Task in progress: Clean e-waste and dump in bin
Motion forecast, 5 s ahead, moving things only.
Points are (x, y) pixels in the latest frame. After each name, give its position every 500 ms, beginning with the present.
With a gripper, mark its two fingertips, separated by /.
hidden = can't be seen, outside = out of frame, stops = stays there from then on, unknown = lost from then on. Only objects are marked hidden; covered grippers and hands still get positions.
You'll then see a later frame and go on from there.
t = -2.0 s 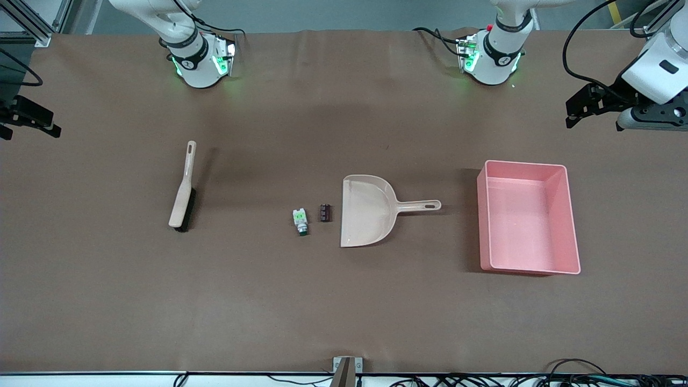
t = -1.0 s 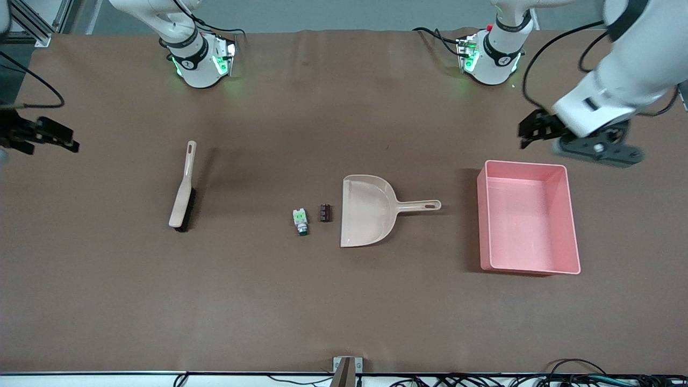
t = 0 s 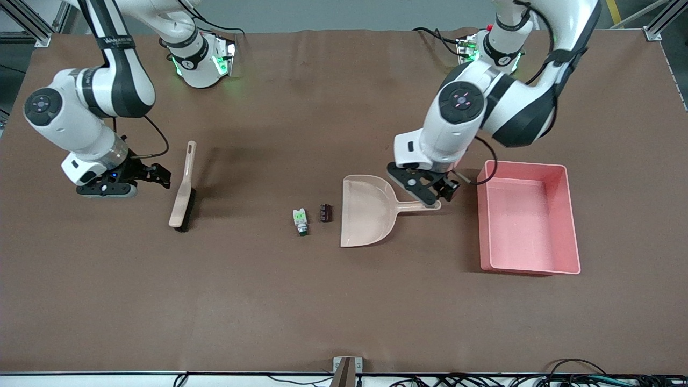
beige hand brush: (184, 190) (184, 190) (184, 190) (184, 190) (183, 190) (182, 189) (191, 188) (210, 189) (234, 192) (259, 195) (279, 195)
robot's left gripper: (409, 175)/(436, 196) (404, 188)/(418, 214) (408, 193)/(414, 218) (400, 193)/(404, 216) (400, 191)/(403, 213) (401, 192)/(404, 213) (401, 194)/(404, 213) (403, 198)/(406, 216) (402, 201)/(404, 215) stops
robot's right gripper: (137, 187)/(167, 186) (162, 188)/(190, 190) (170, 193)/(197, 195) (164, 191)/(190, 193) (169, 192)/(190, 193) (175, 193)/(187, 193) (183, 191)/(196, 191) (197, 192)/(210, 192) (232, 193)/(244, 193) (254, 200)/(267, 201) (273, 197)/(285, 198)

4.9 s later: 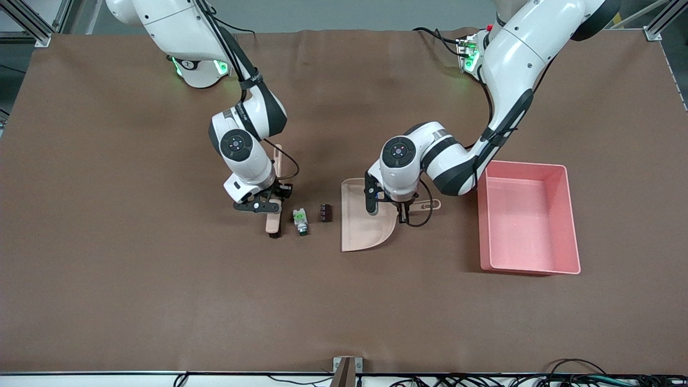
beige hand brush: (275, 195) (290, 195) (303, 196) (313, 193) (322, 190) (329, 189) (333, 188) (335, 187) (333, 186) (325, 183) (287, 185)
beige dustpan: (376, 213) (374, 211) (372, 208) (370, 207) (367, 207) (365, 207) (365, 207) (365, 207) (363, 210) (359, 213) (354, 215)
white and green push-button switch: (301, 221) (301, 221) (310, 223) (320, 222) (329, 221) (335, 220) (339, 220) (341, 220) (339, 222) (336, 224) (331, 228)
dark cylindrical capacitor: (326, 213) (326, 213) (326, 213) (341, 213) (358, 213) (373, 213) (376, 213) (376, 213) (374, 214) (370, 217) (365, 219)
robot's left gripper: (402, 205)/(403, 214) (400, 203)/(400, 213) (397, 200)/(398, 210) (396, 200)/(397, 210) (393, 199)/(394, 209) (391, 199)/(392, 209) (391, 199)/(392, 209) (391, 199)/(392, 209) (388, 201)/(389, 210) (385, 203)/(386, 213) (380, 207)/(381, 216)
robot's right gripper: (269, 198)/(282, 199) (284, 196)/(297, 197) (297, 197)/(309, 198) (308, 192)/(320, 193) (316, 190)/(329, 190) (323, 188)/(335, 187) (328, 187)/(340, 185) (330, 186)/(342, 184) (327, 185)/(340, 184) (320, 182)/(333, 181) (283, 183)/(297, 183)

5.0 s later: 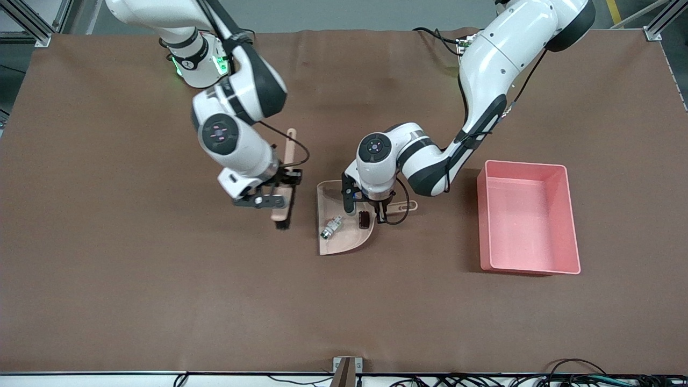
beige hand brush: (286, 185) (206, 200) (152, 203) (159, 202) (164, 202) stops
beige dustpan: (354, 215) (343, 222) (345, 231) (400, 238) (467, 240) (534, 237) (577, 229) (594, 223) (597, 226) (589, 240) (526, 238)
white and green push-button switch: (331, 228) (321, 233) (325, 242) (386, 249) (455, 252) (520, 248) (561, 238) (571, 229) (493, 244) stops
dark cylindrical capacitor: (364, 219) (354, 226) (360, 234) (417, 235) (484, 237) (549, 236) (590, 229) (584, 224) (518, 244) (515, 244) (527, 247)
robot's left gripper: (380, 207)/(381, 216) (369, 213)/(371, 223) (374, 219)/(377, 230) (435, 218)/(441, 230) (509, 221)/(516, 233) (575, 221)/(581, 234) (619, 213)/(625, 225) (634, 210)/(638, 222) (636, 216)/(639, 227) (633, 233)/(635, 245) (552, 241)/(553, 254)
robot's right gripper: (281, 183)/(295, 183) (198, 199)/(213, 199) (143, 202)/(155, 202) (154, 203)/(166, 203) (157, 204)/(169, 204) (152, 206)/(171, 206) (121, 206)/(151, 205) (56, 169)/(92, 170) (25, 129)/(67, 129) (1, 132)/(48, 132) (6, 150)/(54, 149)

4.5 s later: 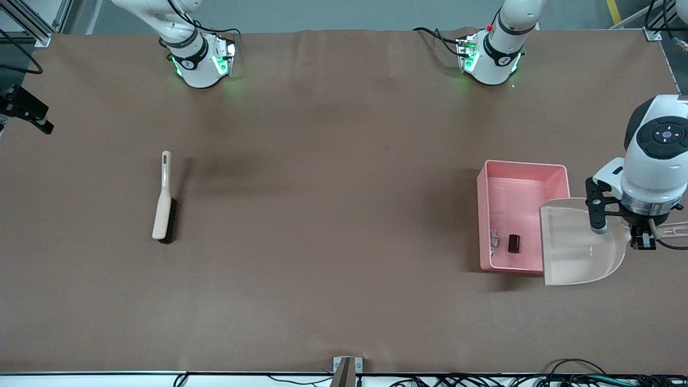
beige dustpan: (593, 240) (530, 238) (467, 236) (404, 234) (383, 225) (371, 216) (377, 210) (381, 209) stops
dark cylindrical capacitor: (514, 244) (526, 247) (538, 249) (550, 251) stops
robot's left gripper: (634, 231)/(637, 244) (558, 241)/(559, 254) (481, 238)/(481, 250) (433, 224)/(434, 235) (403, 215)/(405, 225) (396, 205)/(397, 215) (397, 200)/(398, 210) (408, 203)/(408, 212) (410, 199)/(411, 213) (406, 193)/(416, 220) (436, 189)/(467, 209)
robot's right gripper: (3, 131)/(50, 131) (3, 149)/(51, 148) (31, 144)/(76, 144) (41, 163)/(85, 163) (35, 167)/(79, 167) (25, 164)/(68, 163) (23, 165)/(68, 161) (8, 158)/(52, 157) (27, 153)/(71, 149) (22, 148)/(67, 145) (26, 146)/(71, 142)

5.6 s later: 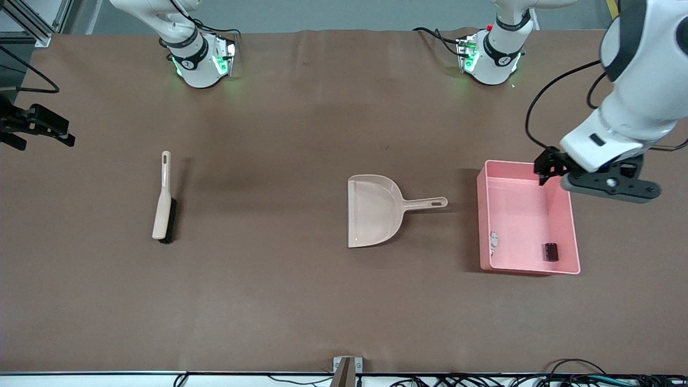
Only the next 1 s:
robot's left gripper: (543, 182)/(590, 190) (579, 158)/(626, 161) (573, 138)/(620, 142)

